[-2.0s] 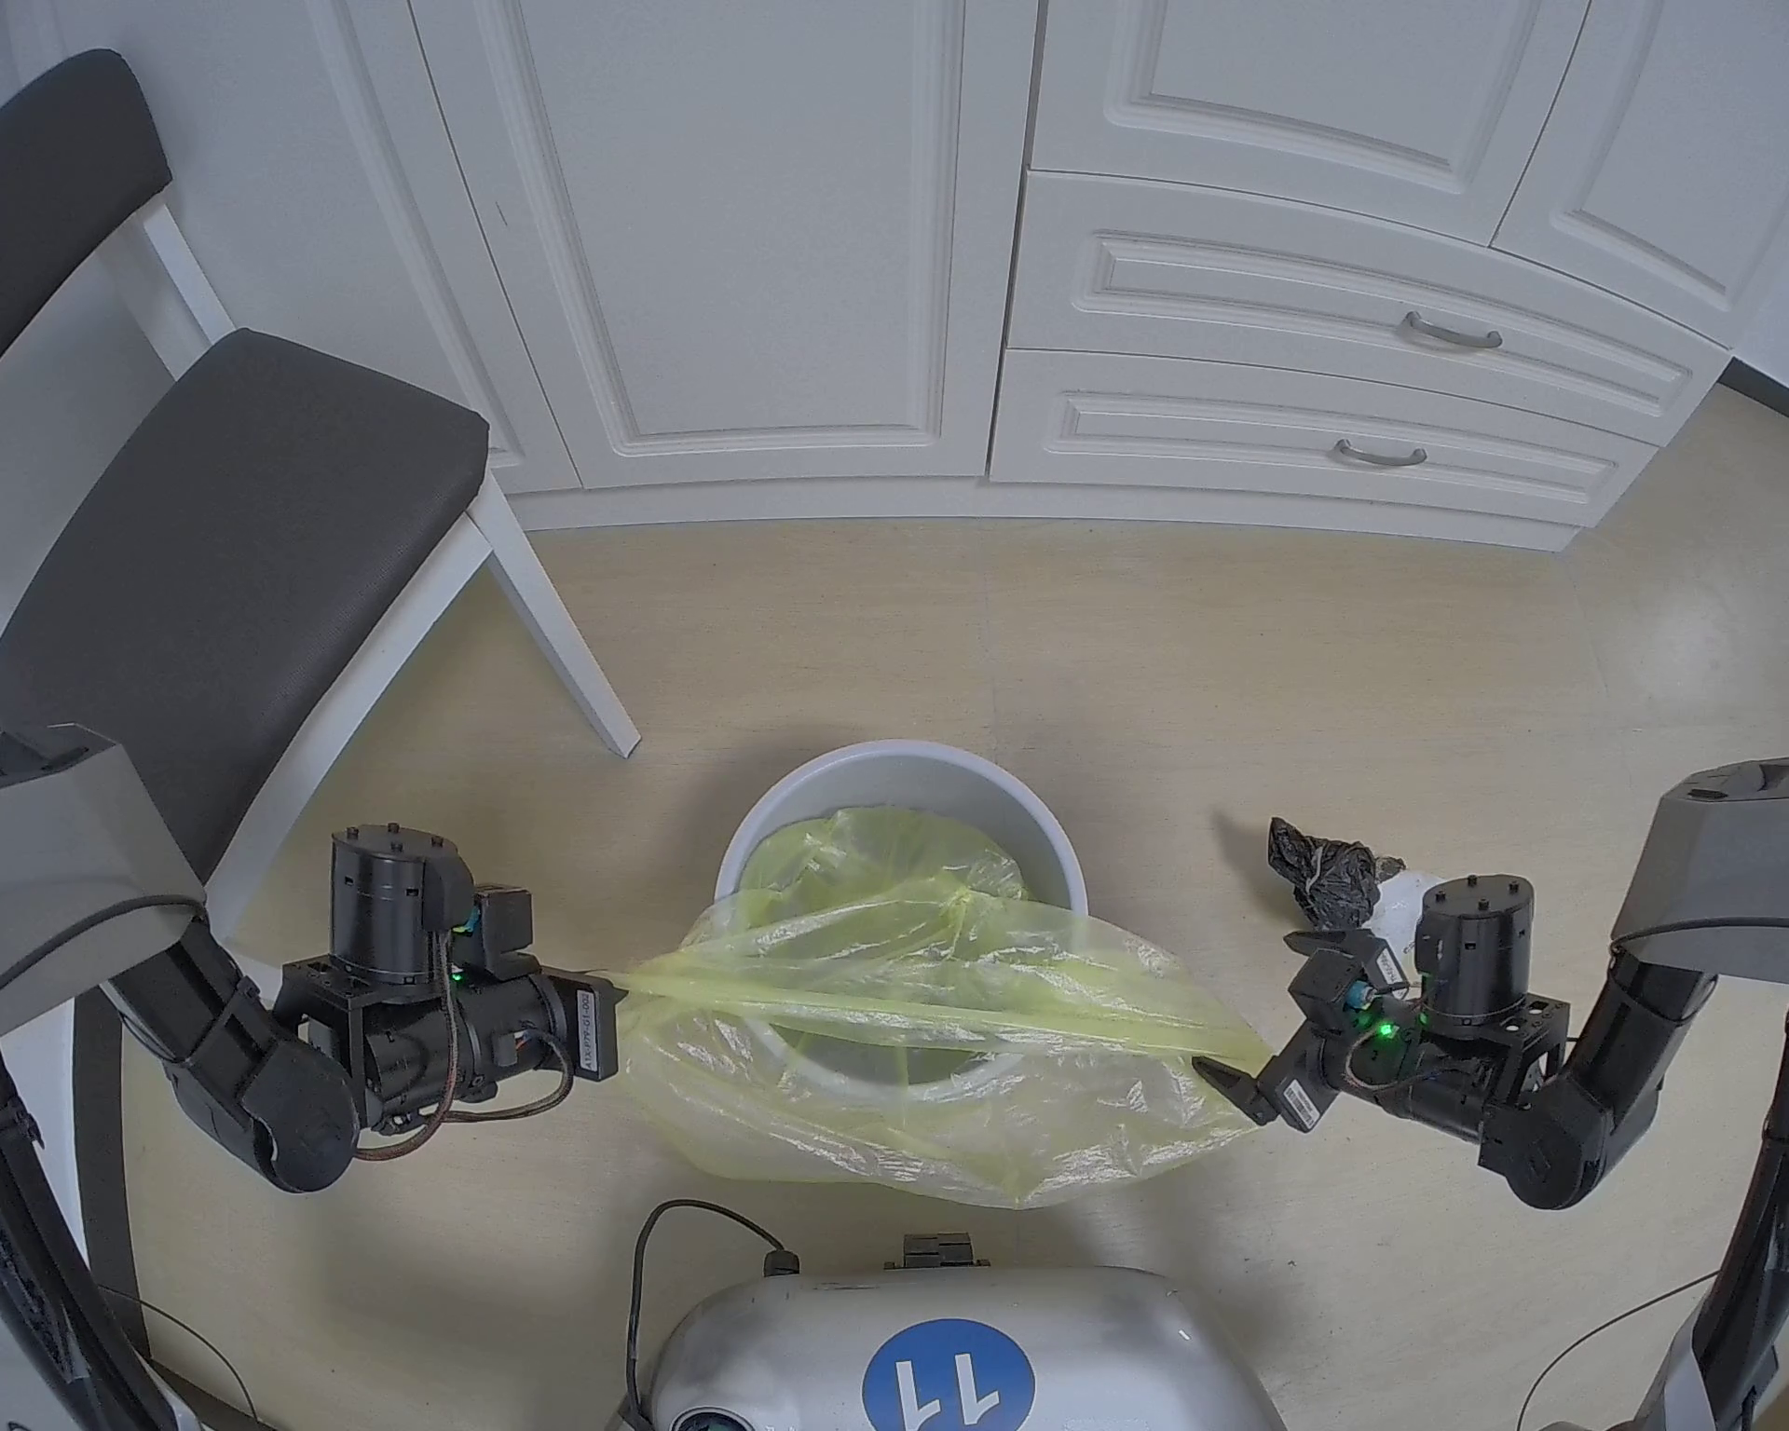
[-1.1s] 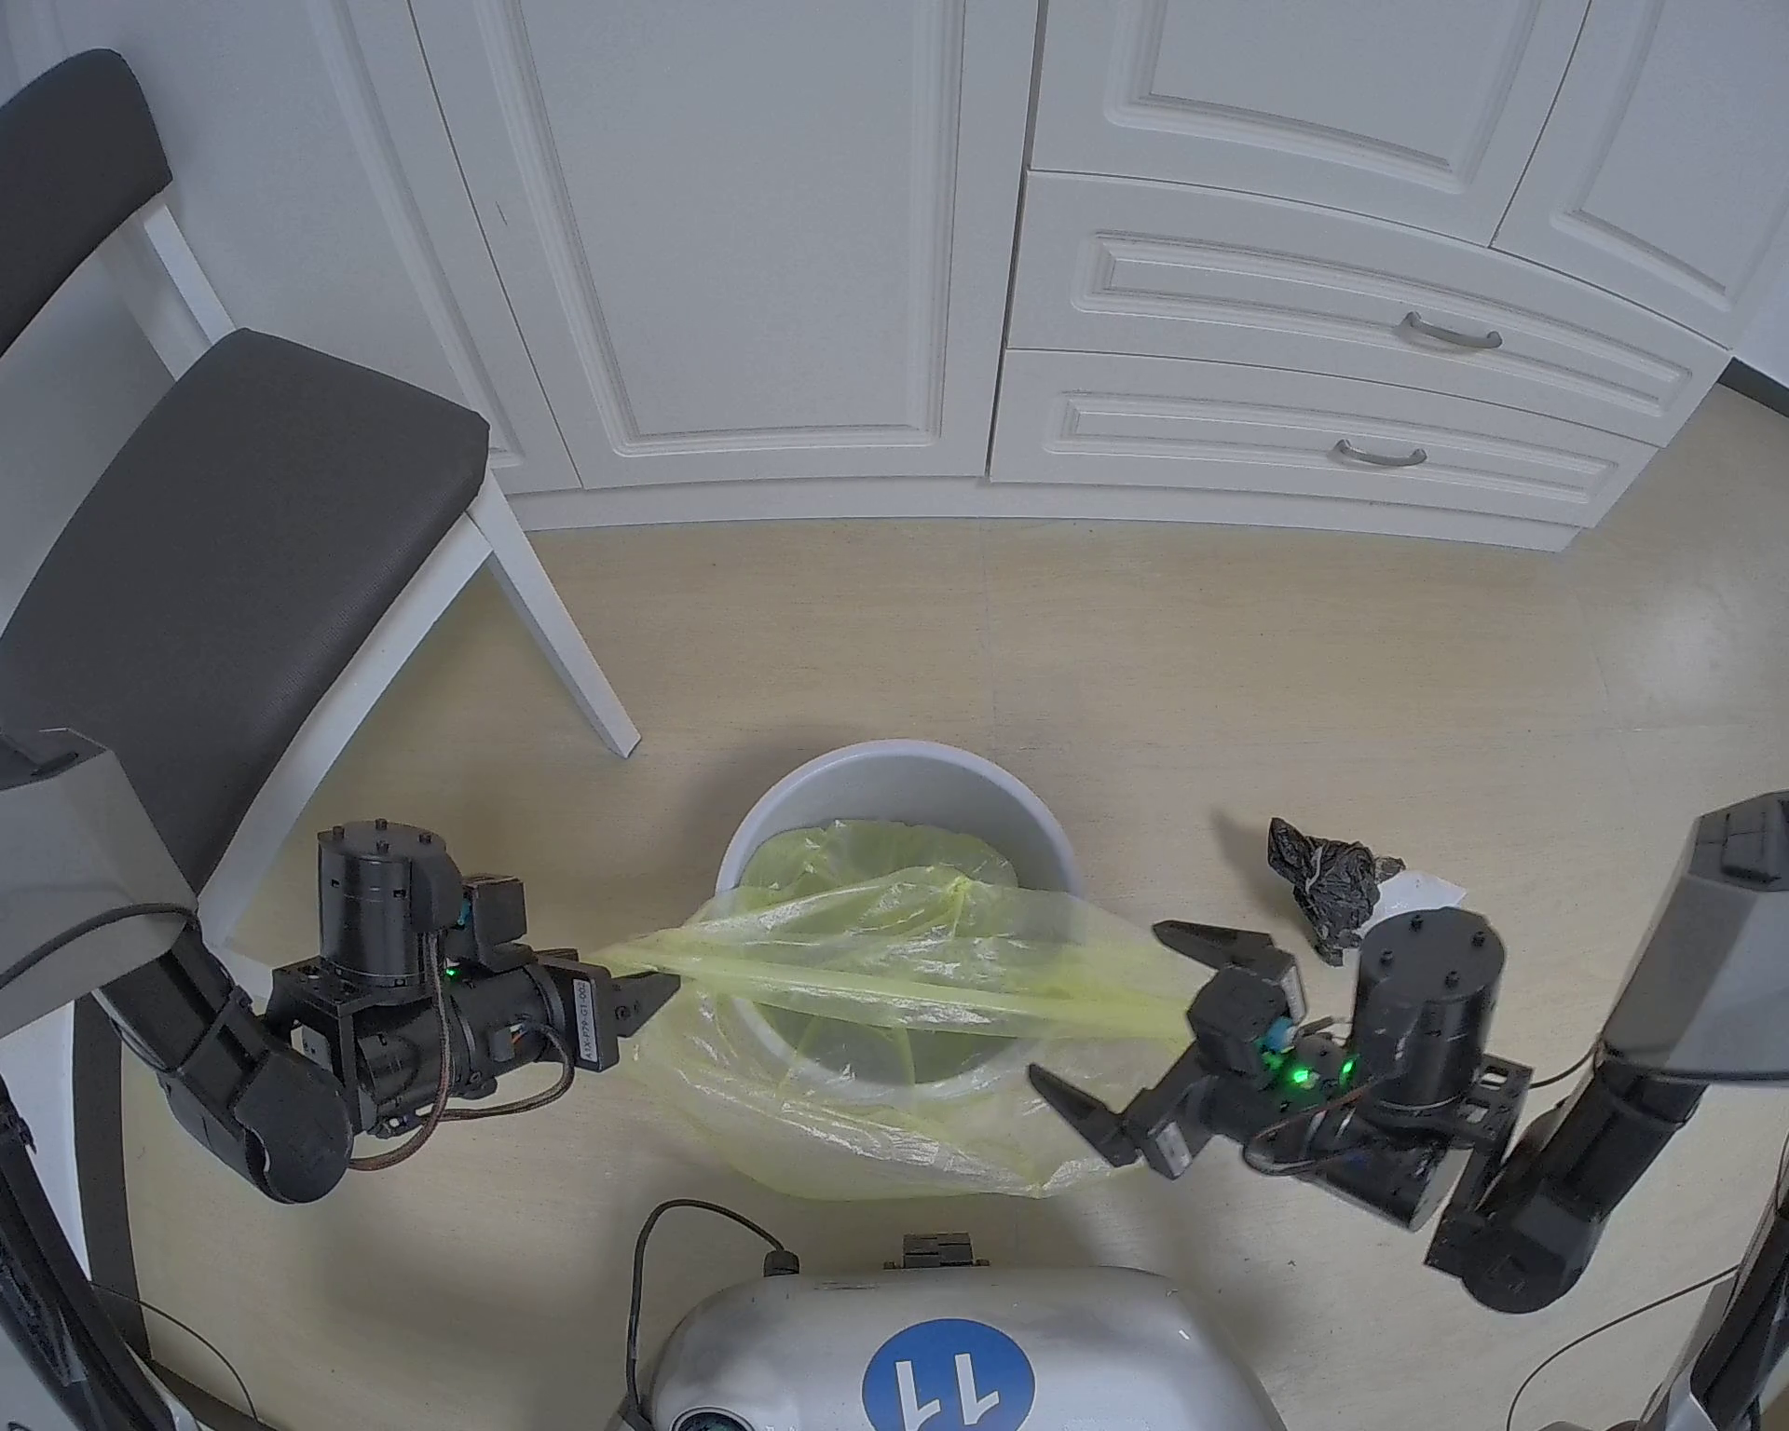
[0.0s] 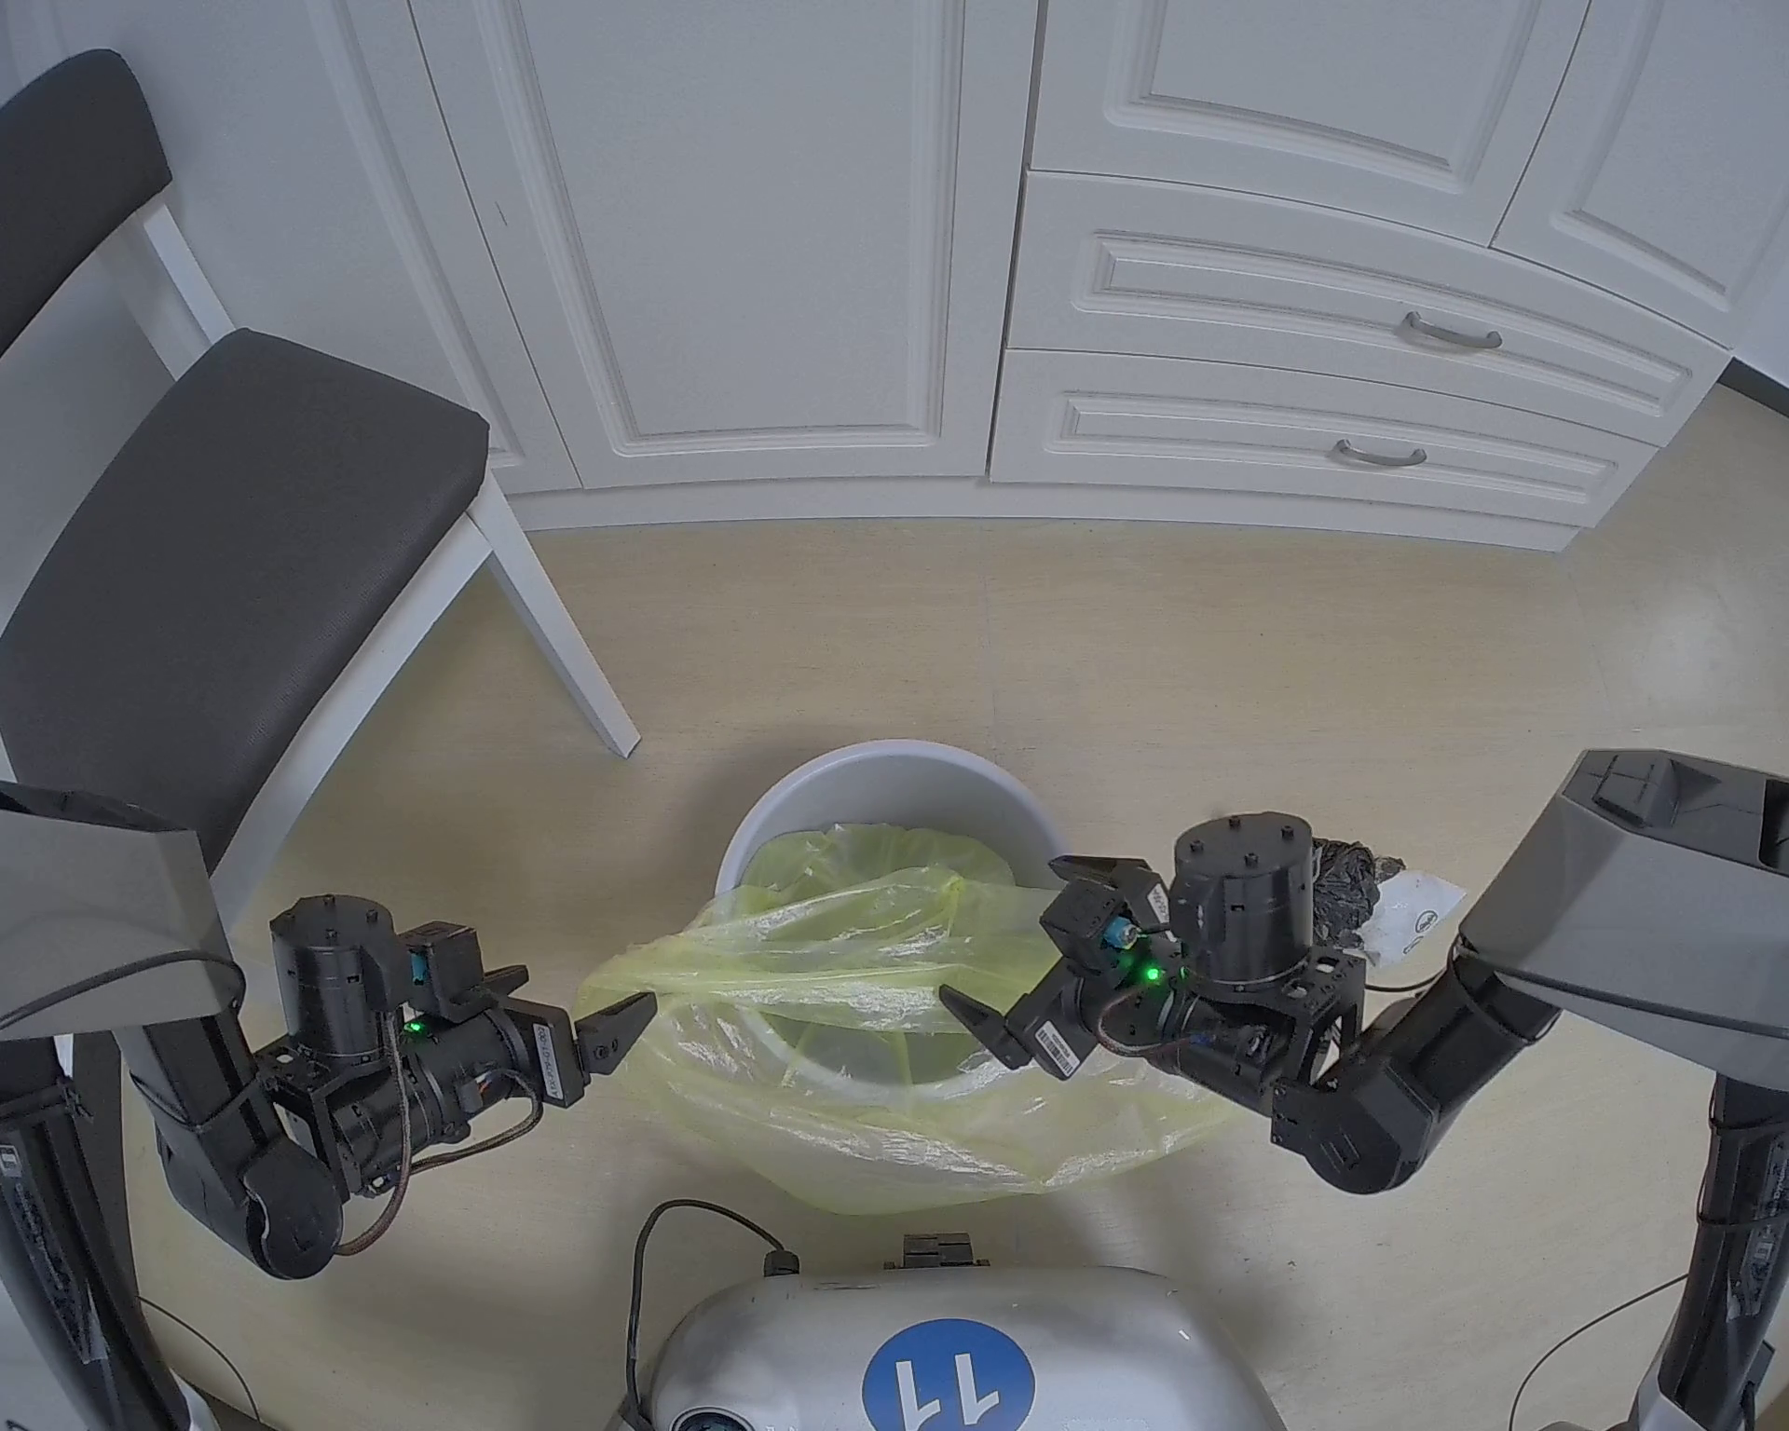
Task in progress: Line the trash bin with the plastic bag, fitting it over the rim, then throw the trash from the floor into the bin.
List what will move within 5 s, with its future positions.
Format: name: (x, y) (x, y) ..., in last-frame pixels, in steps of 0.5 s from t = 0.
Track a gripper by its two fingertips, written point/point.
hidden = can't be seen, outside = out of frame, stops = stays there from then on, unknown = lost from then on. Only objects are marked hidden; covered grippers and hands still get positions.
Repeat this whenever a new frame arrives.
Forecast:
yellow plastic bag: (911, 1026) (911, 1015) (911, 1017) (904, 979) (886, 897) (903, 886) stops
robot's left gripper: (526, 981)/(648, 1004) (515, 1030)/(639, 1063) (511, 1032)/(635, 1066) (474, 981)/(599, 1008) (452, 940)/(577, 958) (430, 912)/(555, 924) (437, 903)/(564, 917) (471, 834)/(601, 855) (623, 829)/(755, 856) (590, 838)/(710, 839) (589, 837)/(705, 830)
robot's right gripper: (950, 997)/(1053, 877) (910, 976)/(1005, 860) (946, 961)/(971, 928) (960, 845)/(965, 840) (946, 683)/(952, 680) (919, 656)/(967, 644) (911, 684)/(1039, 649) (1058, 663)/(1183, 663) (1059, 720)/(1187, 714) (1098, 771)/(1220, 746) (1098, 787)/(1218, 761)

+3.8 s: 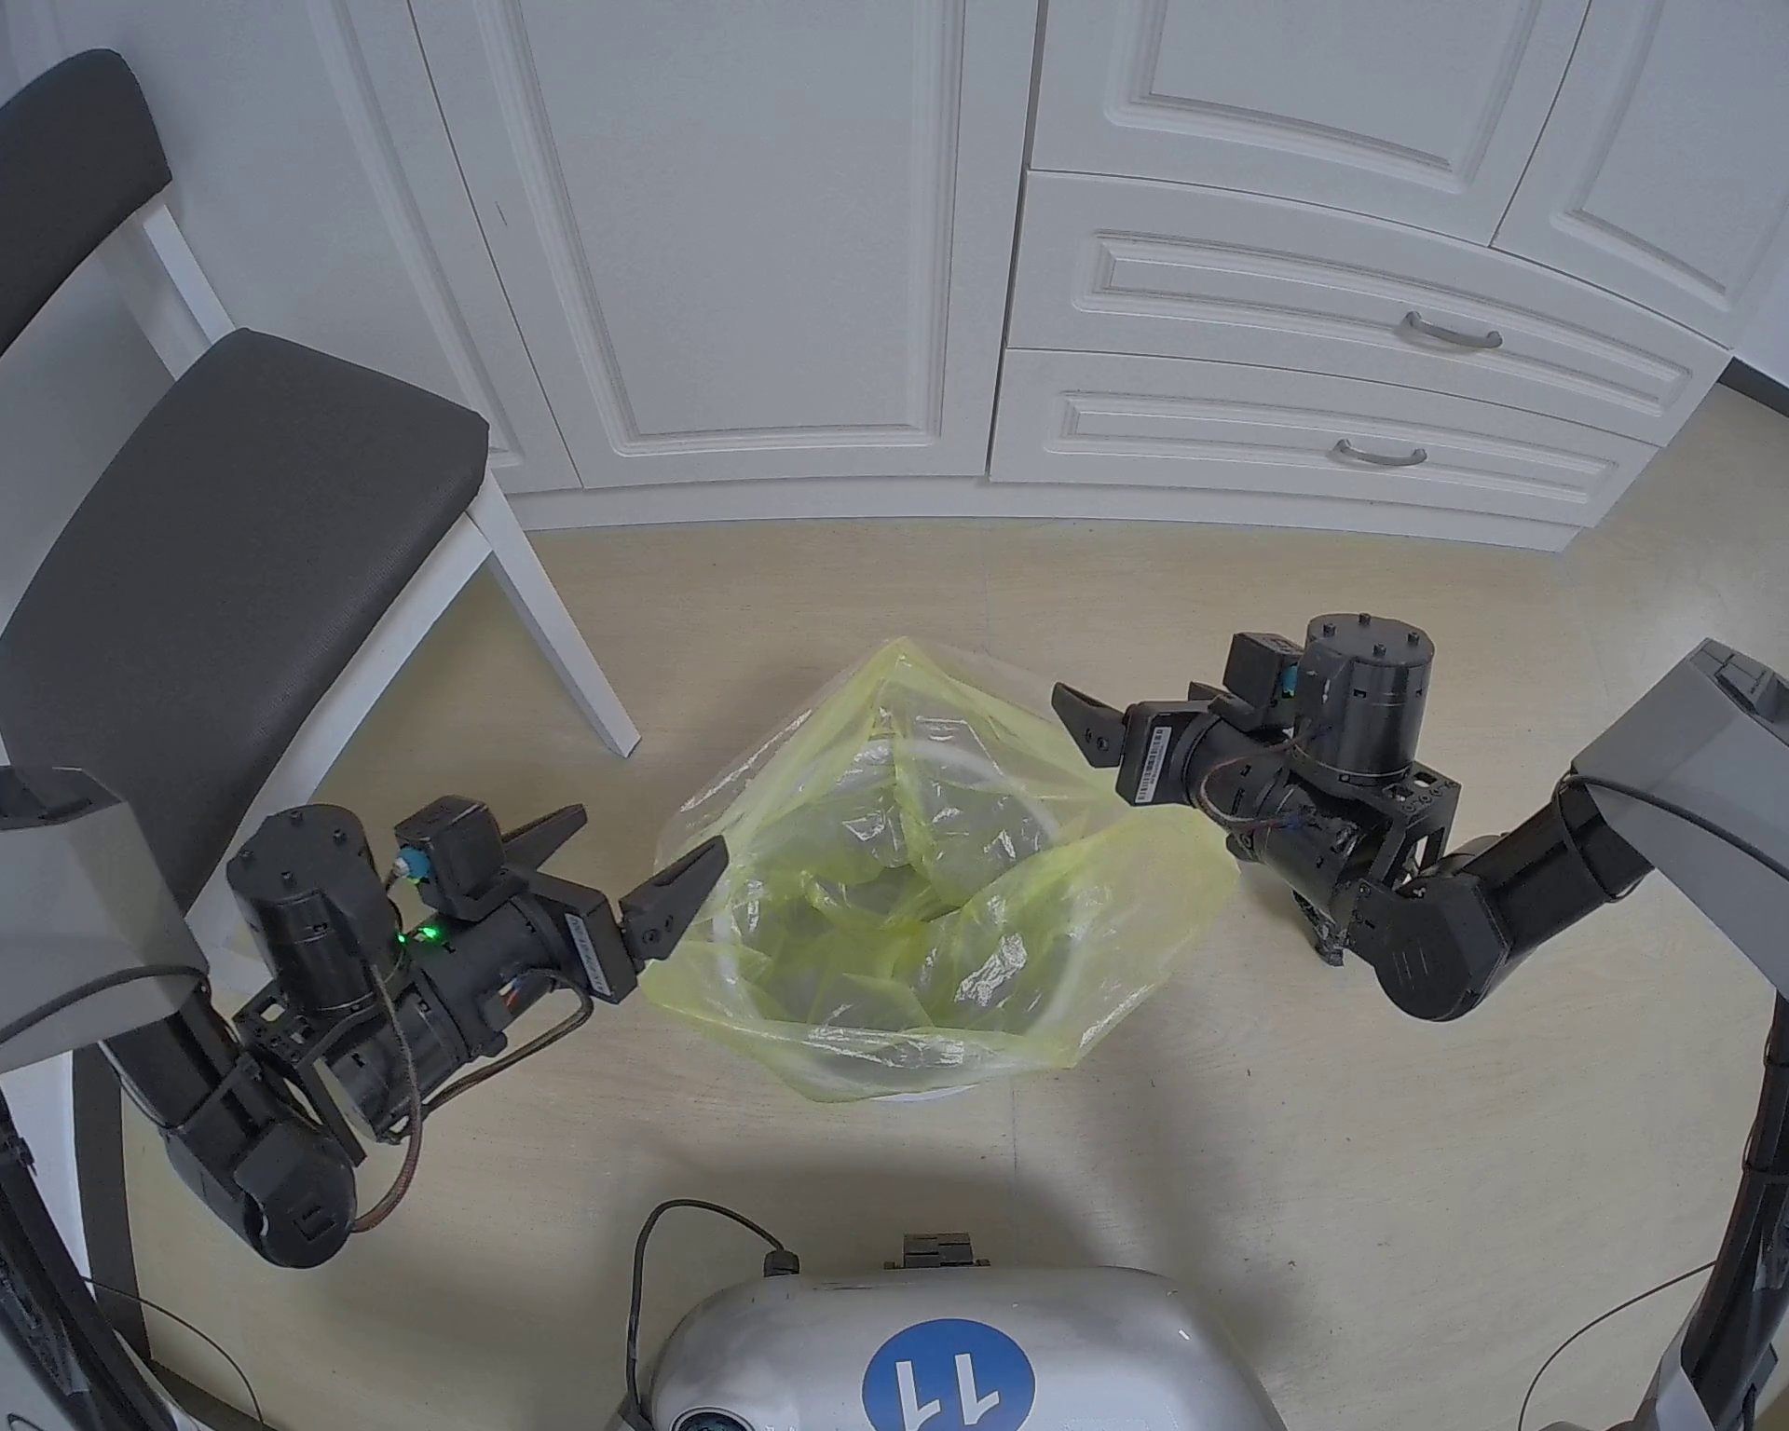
yellow plastic bag: (914, 886) (913, 886) (912, 886) (911, 886) (908, 892) (900, 914) (902, 924) stops
robot's left gripper: (583, 819)/(717, 849) (599, 824)/(725, 835) (594, 844)/(711, 839) (572, 821)/(685, 809) (591, 812)/(691, 781) (561, 841)/(663, 822) (554, 857)/(657, 854) (500, 808)/(604, 802) (497, 803)/(598, 804) (575, 838)/(681, 853) (668, 870)/(806, 884)
robot's right gripper: (1062, 700)/(1190, 698) (1083, 745)/(1208, 729) (1101, 792)/(1221, 765) (1097, 783)/(1215, 757) (1087, 780)/(1202, 761) (1103, 849)/(1214, 823) (1102, 992)/(1206, 909) (1061, 1120)/(1150, 1010) (922, 1185)/(1022, 1073) (924, 1235)/(1031, 1131) (974, 1162)/(1096, 1094)

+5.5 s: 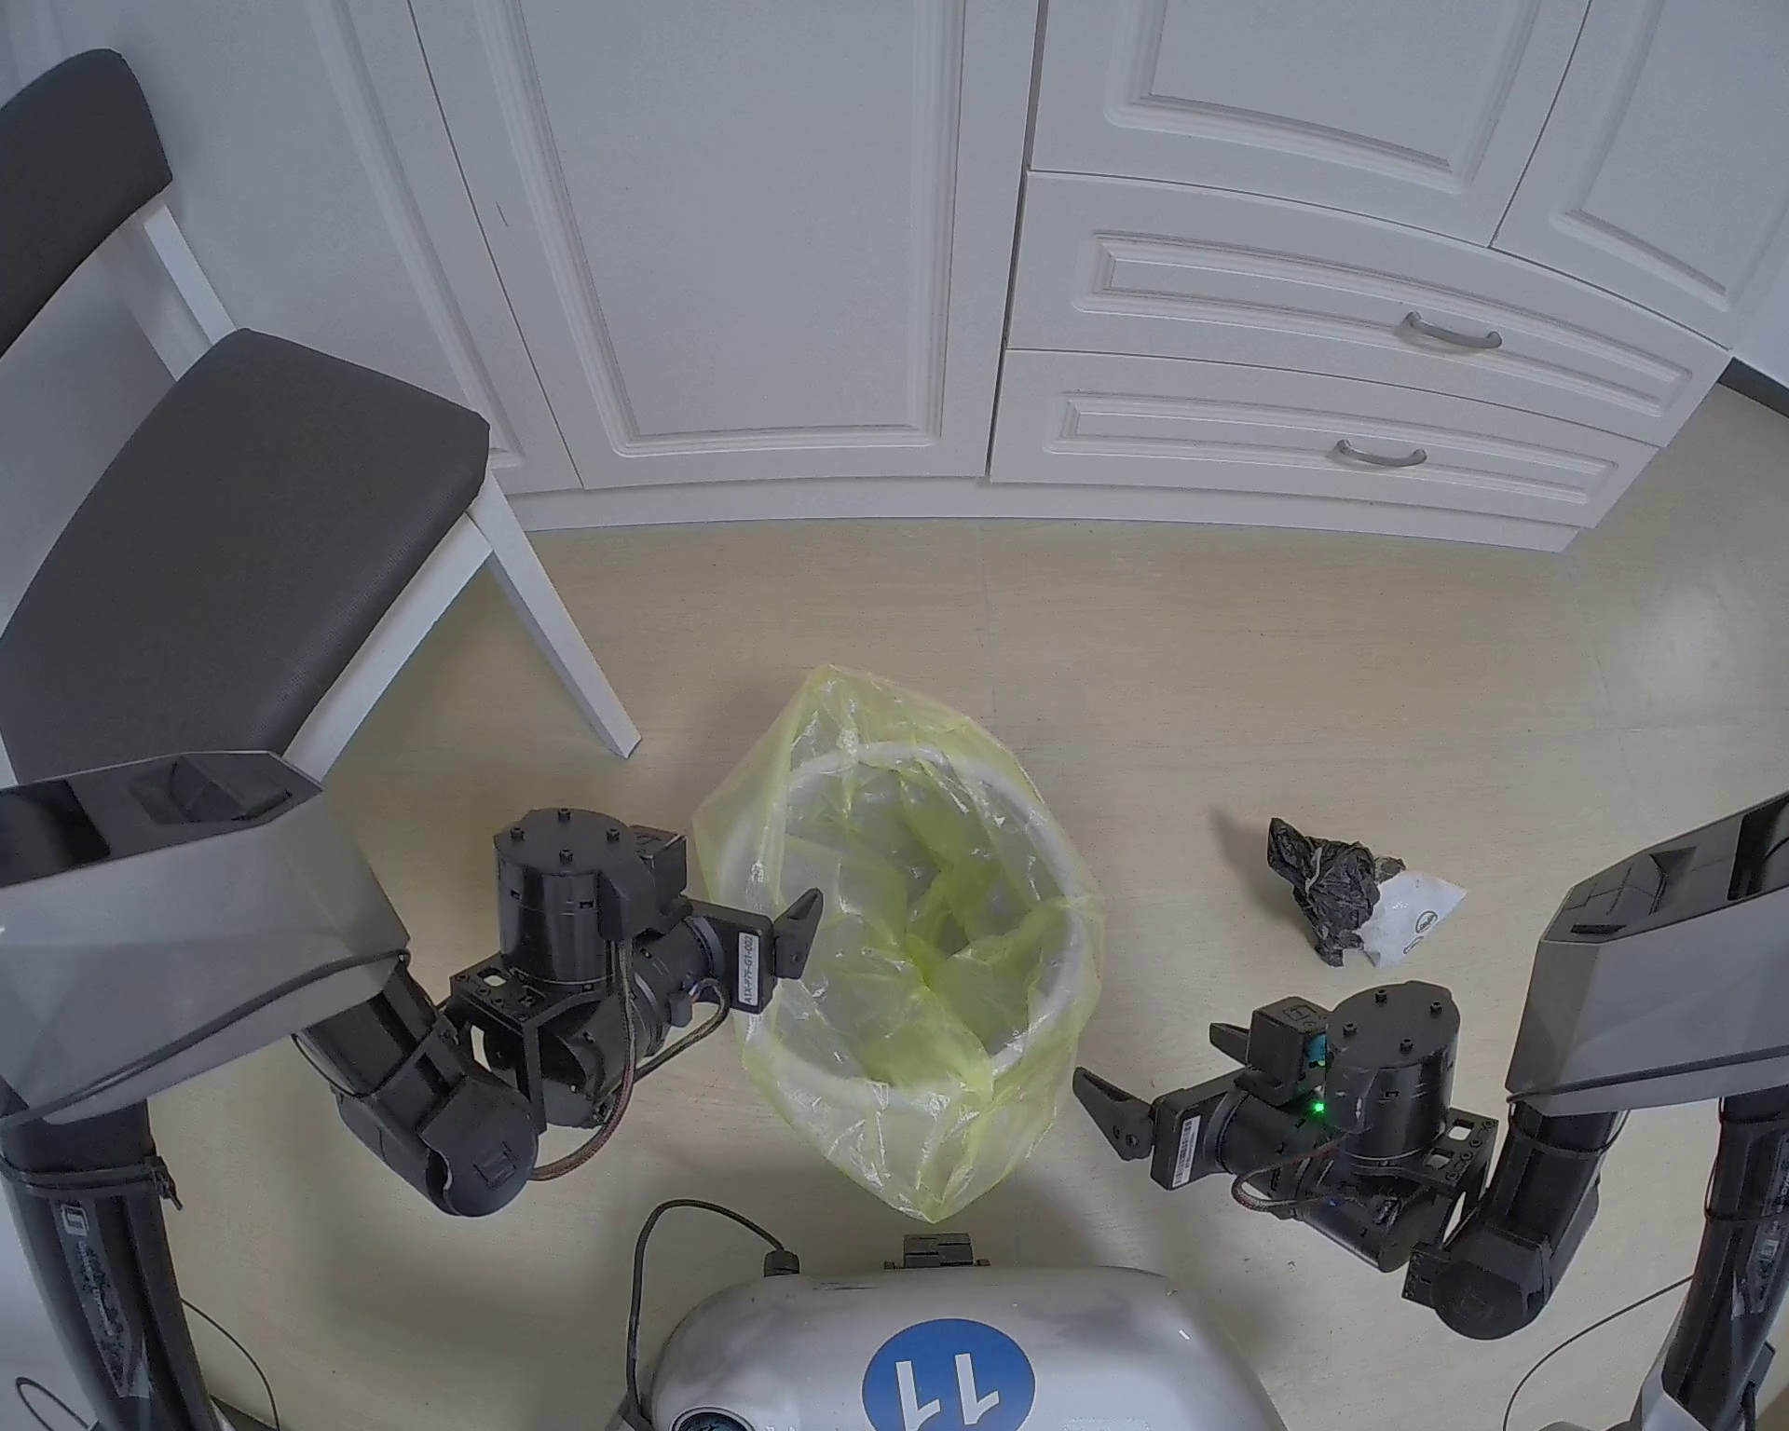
robot's left gripper: (669, 868)/(814, 900) (696, 886)/(771, 904) (665, 897)/(672, 900) (644, 941)/(651, 945) (670, 967)/(677, 970) (685, 930)/(691, 932) (661, 926)/(668, 927) (618, 925)/(711, 955) (579, 900)/(679, 941) (649, 772)/(746, 806) (655, 788)/(740, 803)
robot's right gripper: (1085, 1085)/(1214, 1041) (1086, 1087)/(1216, 1043) (1105, 1108)/(1236, 1059) (1114, 1121)/(1244, 1070) (1107, 1126)/(1239, 1063) (1164, 1024)/(1310, 973) (1140, 885)/(1277, 885) (1122, 899)/(1249, 906) (1148, 899)/(1274, 908) (1220, 946)/(1336, 971) (1211, 981)/(1329, 998)

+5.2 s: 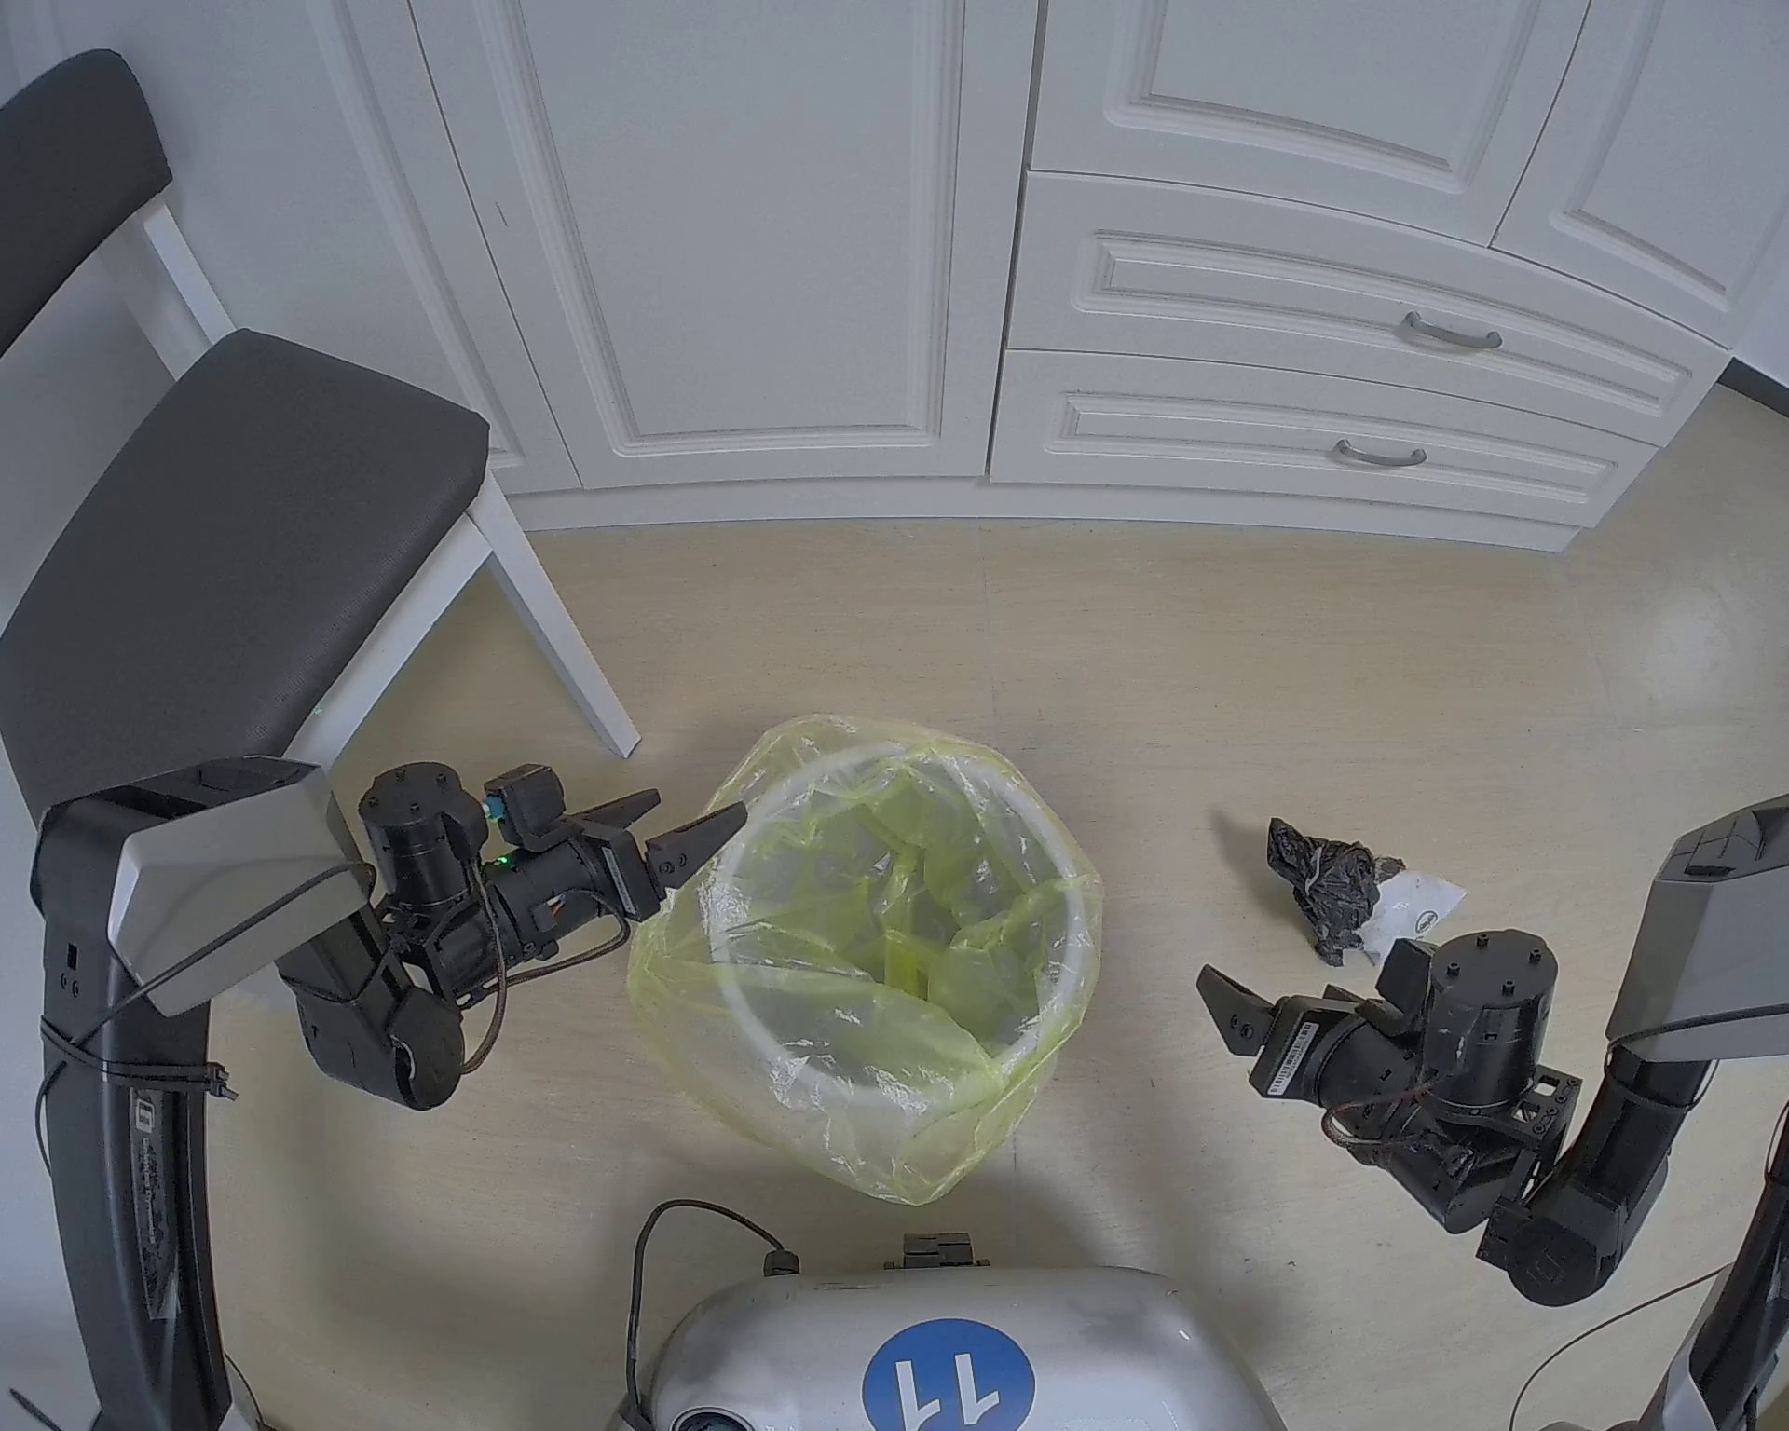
robot's left gripper: (655, 799)/(738, 812) (640, 827)/(716, 819) (623, 825)/(698, 815) (646, 790)/(723, 783) (655, 819)/(727, 806) (653, 873)/(722, 852) (650, 887)/(721, 863) (598, 836)/(672, 817) (606, 881)/(670, 897) (631, 949)/(689, 982) (646, 971)/(706, 999)
robot's right gripper: (1211, 982)/(1329, 999) (1212, 981)/(1331, 998) (1209, 989)/(1327, 1006) (1208, 994)/(1325, 1010) (1205, 1001)/(1323, 1017) (1202, 1015)/(1320, 1029) (1197, 1027)/(1315, 1039) (1199, 1030)/(1318, 1039) (1206, 1053)/(1327, 1055) stops

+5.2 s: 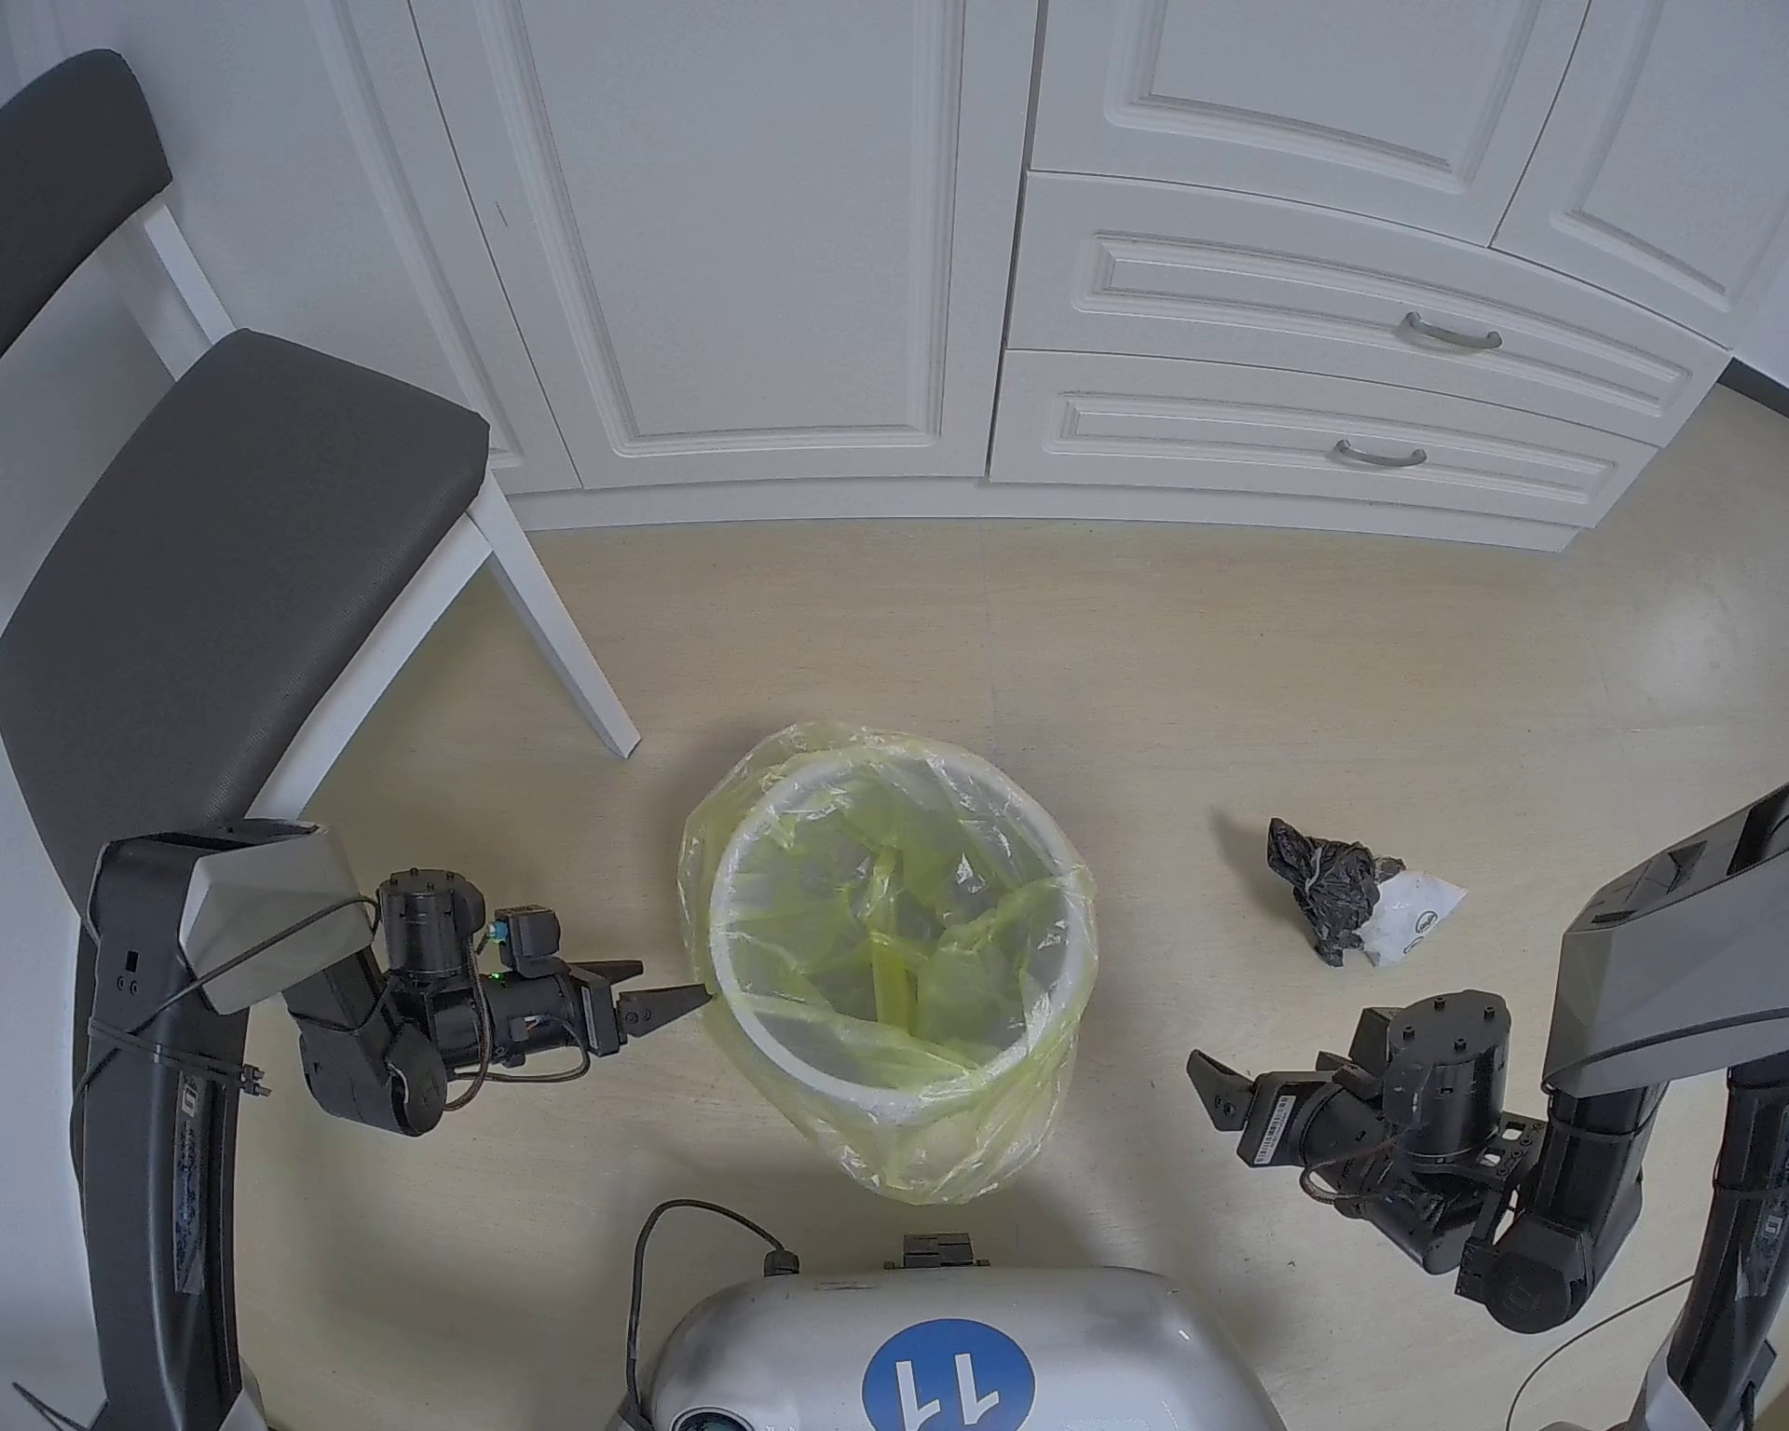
robot's left gripper: (642, 970)/(707, 992) (626, 948)/(708, 961) (635, 920)/(709, 933) (590, 838)/(669, 846) (582, 772)/(672, 776) (588, 752)/(680, 757) (606, 765)/(702, 779) (680, 749)/(771, 749) (739, 737)/(829, 736) (741, 765)/(834, 772) (725, 742)/(818, 742)
robot's right gripper: (1203, 1068)/(1324, 1068) (1200, 1076)/(1321, 1075) (1208, 1068)/(1330, 1065) (1235, 1038)/(1362, 1026) (1149, 893)/(1276, 900) (1083, 906)/(1205, 921) (1109, 936)/(1229, 947) (1270, 974)/(1374, 1013) (1380, 1033)/(1481, 1079) (1394, 1039)/(1501, 1078) (1379, 1048)/(1489, 1083)

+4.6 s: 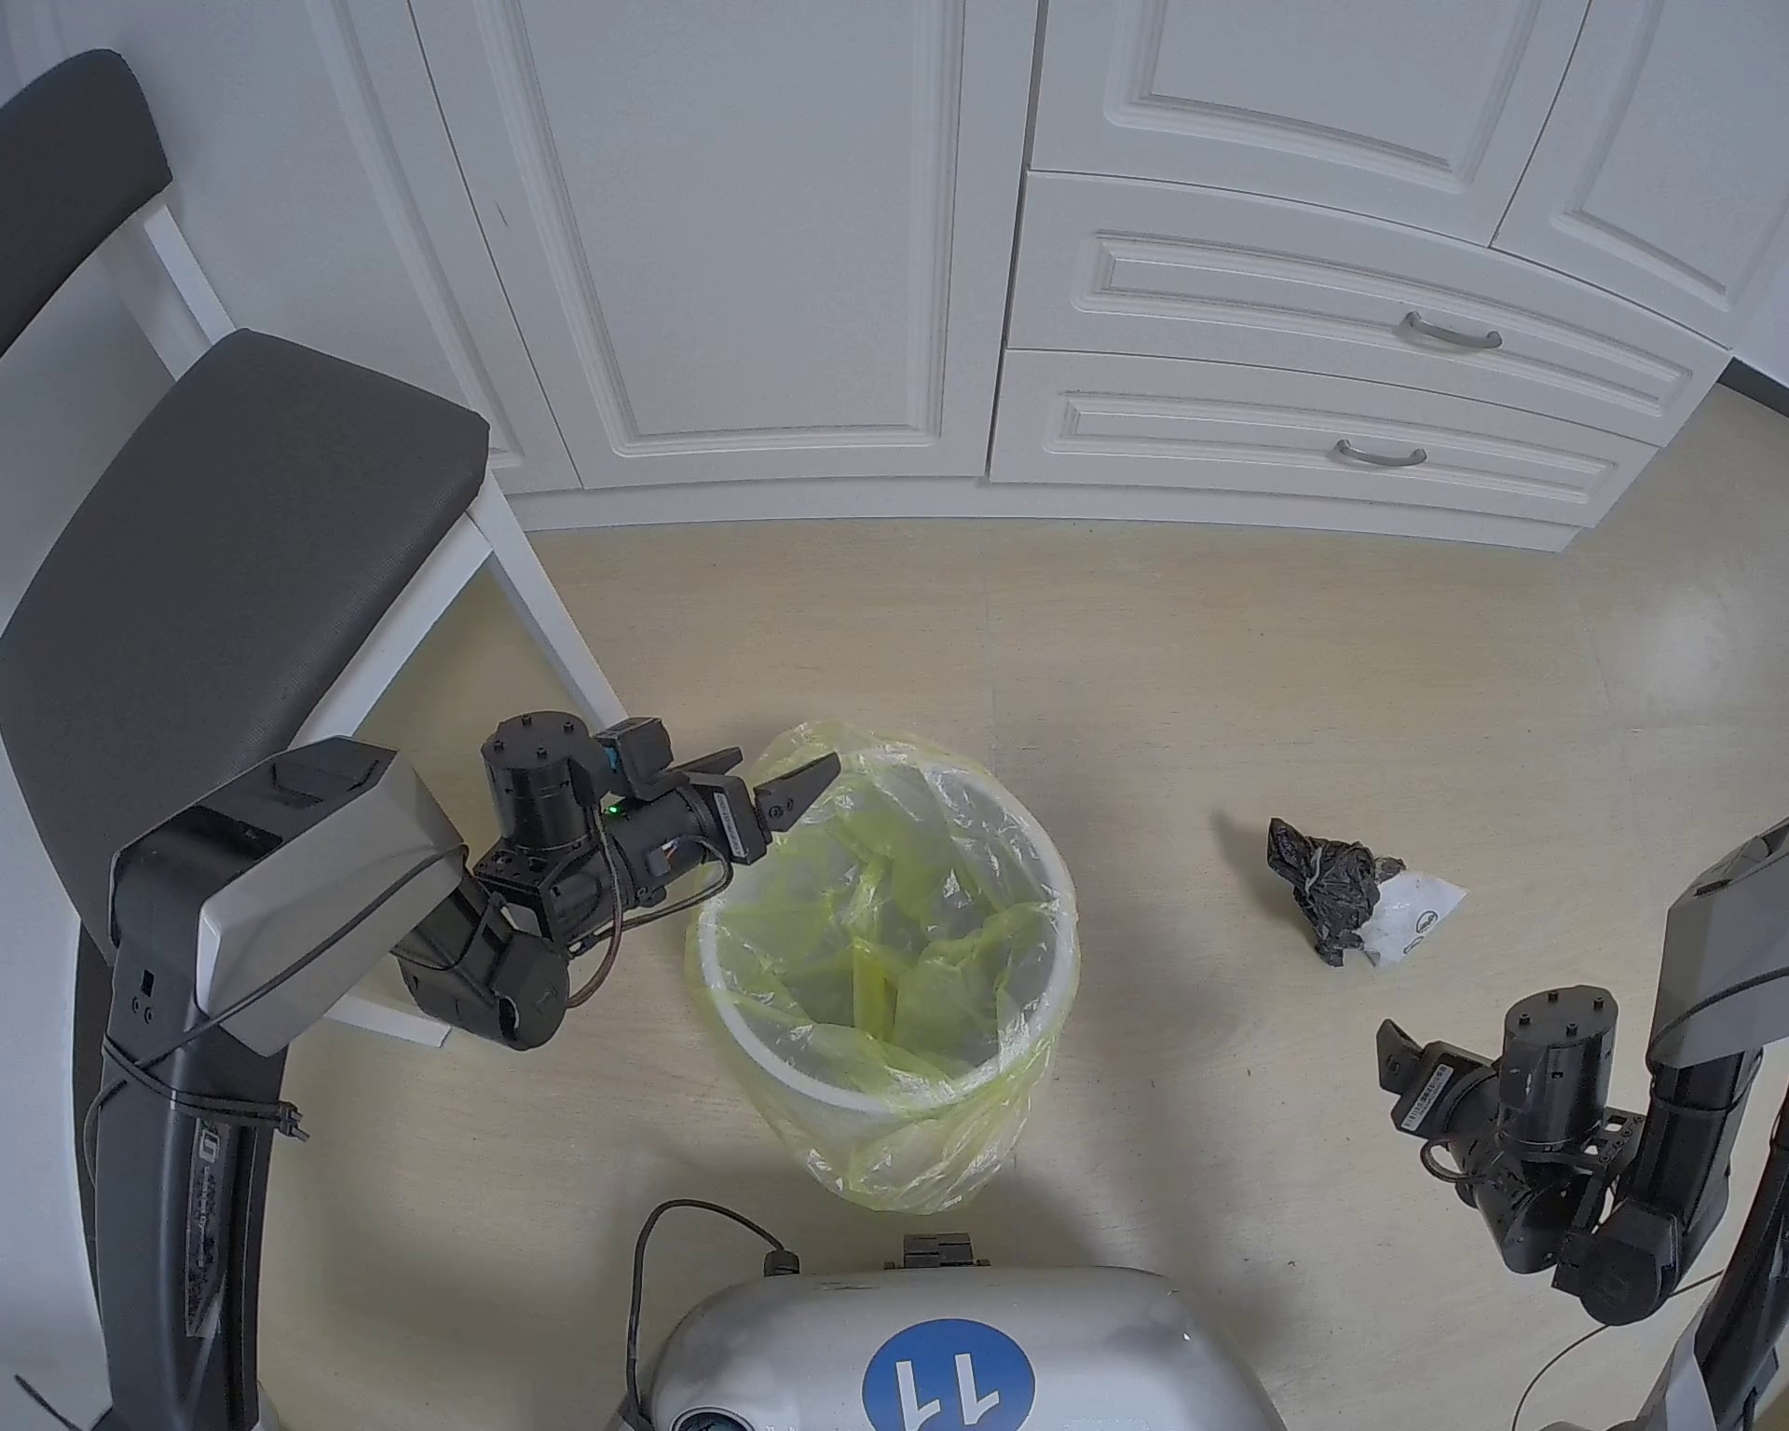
robot's left gripper: (738, 756)/(832, 762) (724, 743)/(817, 742) (723, 726)/(818, 725) (718, 744)/(808, 740) (709, 743)/(801, 736) (671, 721)/(771, 716) (600, 708)/(721, 741) (518, 615)/(651, 656) (427, 539)/(573, 588) (307, 573)/(455, 600) (93, 685)/(206, 708)
robot's right gripper: (1394, 1039)/(1501, 1077) (1375, 1050)/(1486, 1084) (1375, 1055)/(1486, 1089) (1368, 1074)/(1479, 1109) (1371, 1071)/(1481, 1108) (1353, 1003)/(1476, 1007) (1308, 903)/(1436, 867) (1338, 840)/(1476, 786) (1463, 716)/(1604, 669) (1599, 648)/(1733, 607) (1622, 842)/(1741, 757)

